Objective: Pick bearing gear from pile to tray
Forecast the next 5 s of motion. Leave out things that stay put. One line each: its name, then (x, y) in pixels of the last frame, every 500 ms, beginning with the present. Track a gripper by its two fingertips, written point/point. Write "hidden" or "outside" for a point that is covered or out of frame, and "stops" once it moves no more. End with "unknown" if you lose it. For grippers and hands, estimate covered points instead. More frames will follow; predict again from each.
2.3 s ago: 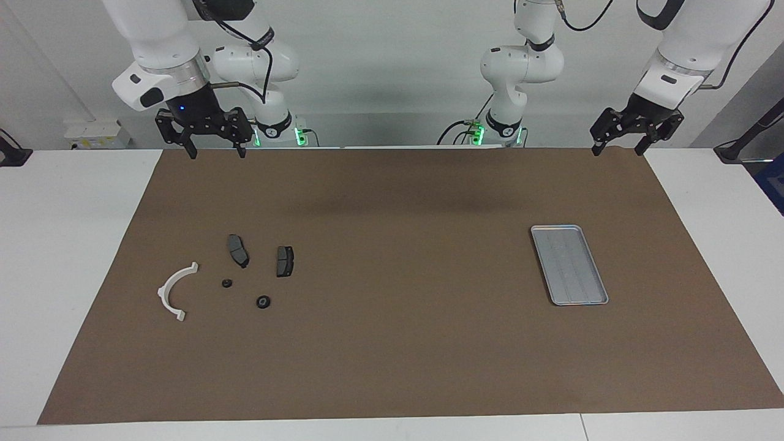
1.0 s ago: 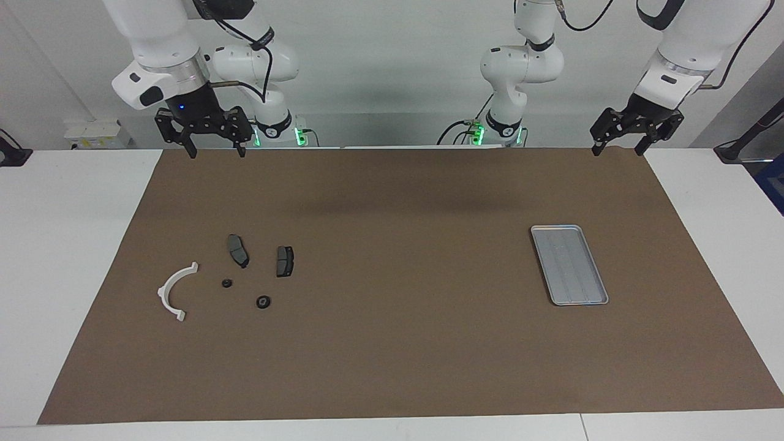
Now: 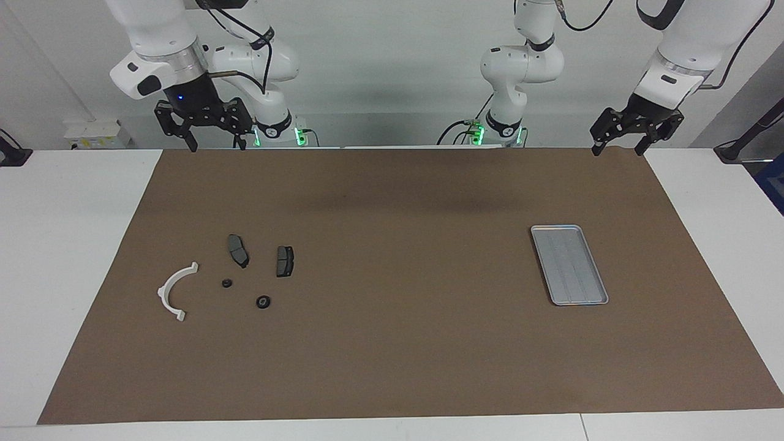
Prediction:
robot's right gripper: (196, 149)/(242, 147) (189, 150)/(235, 147) (187, 148)/(232, 145) (188, 149)/(234, 145) (186, 149)/(232, 146) (195, 181)/(240, 177) (221, 245)/(263, 240) (235, 281)/(274, 275) (236, 284)/(275, 280) (245, 285)/(280, 288) (245, 291)/(278, 299)

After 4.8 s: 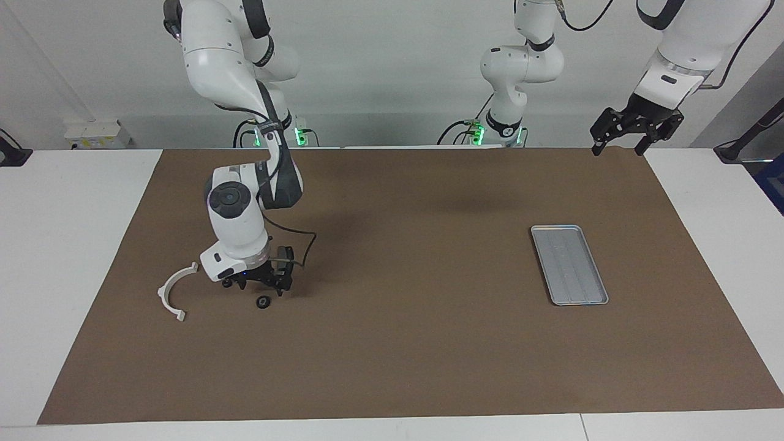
larger black bearing gear: (263, 301) (263, 301) (263, 301) (263, 301) (263, 301) (262, 301) (262, 301) (261, 300) (272, 277) (311, 251) (368, 234)
robot's right gripper: (245, 287)/(279, 293) (245, 295)/(277, 305) (246, 292)/(277, 305) (248, 292)/(274, 304) (252, 294)/(273, 304) (257, 298)/(268, 303) (257, 298)/(268, 303) (255, 296)/(267, 301) (268, 273)/(280, 277) (319, 241)/(333, 246) (367, 227)/(379, 232)

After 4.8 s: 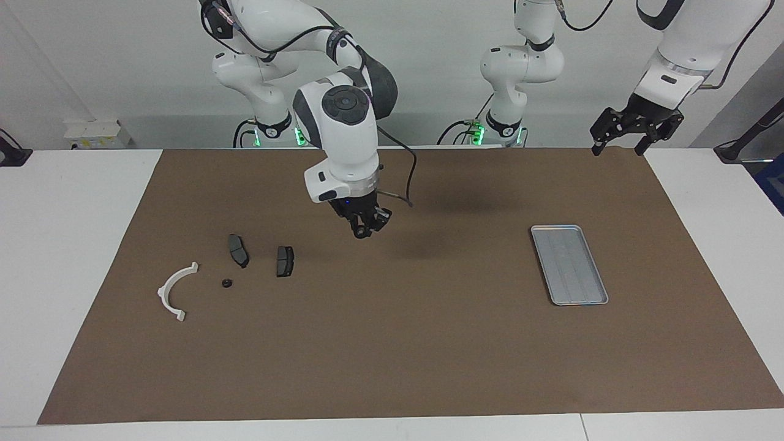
larger black bearing gear: (360, 233) (385, 236) (408, 242) (408, 254) stops
robot's left gripper: (598, 152)/(638, 152) (598, 152)/(638, 152) (598, 152)/(638, 152) (598, 152)/(638, 152) (598, 152)/(638, 152) (596, 151)/(636, 150) (595, 156)/(634, 154) (542, 183)/(580, 178) (447, 246)/(482, 239) (414, 268)/(447, 260) (400, 263)/(432, 258)
robot's right gripper: (355, 229)/(368, 234) (385, 231)/(397, 236) (403, 239)/(415, 244) (404, 252)/(416, 257) (403, 256)/(413, 261) (400, 256)/(414, 263) (378, 258)/(406, 275) (317, 264)/(350, 278) (257, 267)/(294, 277) (229, 270)/(263, 275) (215, 274)/(250, 275)

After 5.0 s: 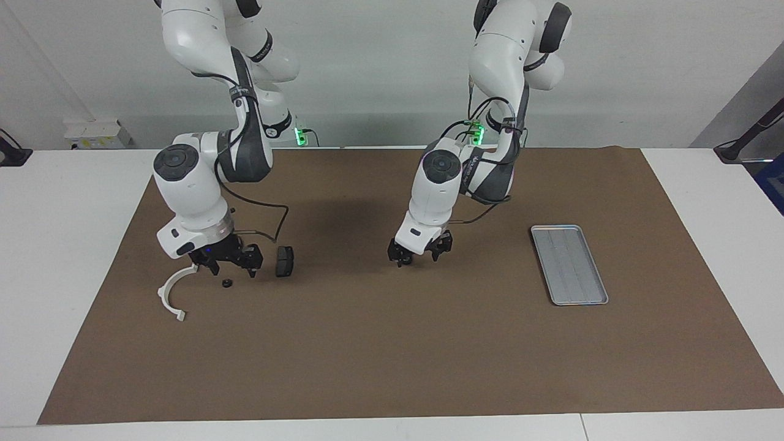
larger black bearing gear: (405, 258) (405, 258) (405, 258) (405, 258) (405, 258) (405, 258) (405, 258) (405, 258) (405, 258) (431, 268) (471, 280)
robot's left gripper: (399, 263)/(432, 257) (396, 257)/(428, 252) (389, 252)/(421, 248) (392, 254)/(424, 250) (392, 255)/(424, 252) (393, 256)/(425, 253) (392, 257)/(423, 253) (392, 259)/(424, 256) (393, 261)/(422, 258) (402, 264)/(414, 263) (466, 284)/(480, 280)
robot's right gripper: (214, 274)/(248, 276) (206, 274)/(239, 276) (209, 274)/(240, 278) (214, 277)/(241, 282) (213, 283)/(240, 288) (216, 286)/(241, 291) (219, 288)/(239, 292) (221, 288)/(235, 291) (225, 288)/(232, 290) (226, 286)/(234, 287) (220, 282)/(228, 283)

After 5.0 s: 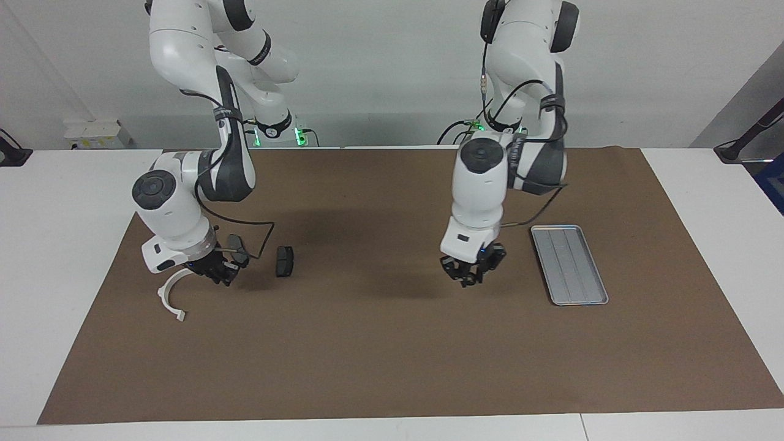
larger black bearing gear: (467, 281) (575, 268) (603, 256) (575, 249) (566, 247) (563, 246) (562, 246) (561, 246) (561, 246) hidden (561, 246)
smaller black bearing gear: (225, 281) (253, 265) (305, 244) (357, 233) (389, 236) (398, 243) (398, 252) (399, 261) stops
robot's left gripper: (461, 283)/(474, 280) (618, 266)/(632, 265) (595, 264)/(608, 264) (569, 248)/(581, 248) (563, 249)/(575, 249) (557, 248)/(569, 248) (557, 249)/(569, 249) (560, 254)/(587, 254) (550, 272)/(578, 269) (542, 288)/(567, 281) (542, 297)/(565, 289)
robot's right gripper: (220, 282)/(228, 284) (232, 271)/(241, 272) (295, 242)/(304, 245) (353, 222)/(361, 226) (389, 232)/(396, 235) (394, 245)/(401, 248) (395, 258)/(403, 261) (393, 264)/(400, 267) (396, 264)/(403, 267) (398, 265)/(406, 268) (389, 259)/(414, 271)

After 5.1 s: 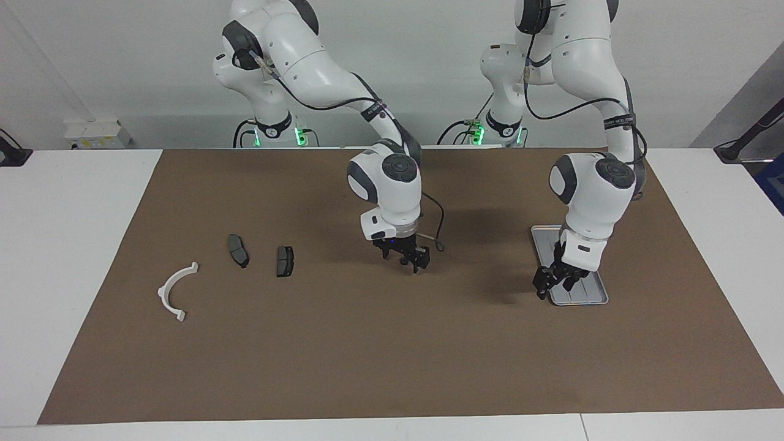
robot's left gripper: (543, 297)/(566, 289) (541, 295)/(565, 288) (539, 295)/(562, 287) (483, 282)/(511, 276) (410, 250)/(440, 245) (393, 249)/(420, 244) (392, 253)/(419, 248) (392, 257)/(418, 252) (392, 260)/(419, 255) stops
robot's right gripper: (387, 258)/(415, 272) (373, 266)/(401, 281) (333, 264)/(367, 276) (277, 256)/(317, 262) (222, 241)/(265, 242) (207, 218)/(252, 218) (197, 204)/(242, 203) (198, 173)/(243, 172) (200, 153)/(246, 152) (193, 161)/(238, 160) (195, 163)/(240, 162)

